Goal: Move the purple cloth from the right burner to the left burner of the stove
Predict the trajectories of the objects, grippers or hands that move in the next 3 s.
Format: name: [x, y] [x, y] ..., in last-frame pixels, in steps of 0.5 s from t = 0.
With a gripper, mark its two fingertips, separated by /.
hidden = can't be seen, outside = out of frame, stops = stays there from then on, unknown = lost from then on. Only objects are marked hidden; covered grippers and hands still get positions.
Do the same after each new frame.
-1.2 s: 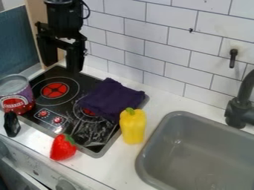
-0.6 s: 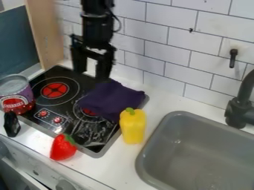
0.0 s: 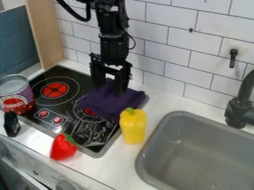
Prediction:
purple cloth: [112, 100] [112, 100] [109, 98] [107, 96] [95, 93] [82, 89] [69, 85]
black robot gripper: [98, 87]/[119, 94] [102, 95]/[121, 102] [97, 93]/[117, 99] [93, 90]/[112, 99] [82, 80]/[101, 89] [69, 68]/[88, 76] [55, 56]/[75, 63]

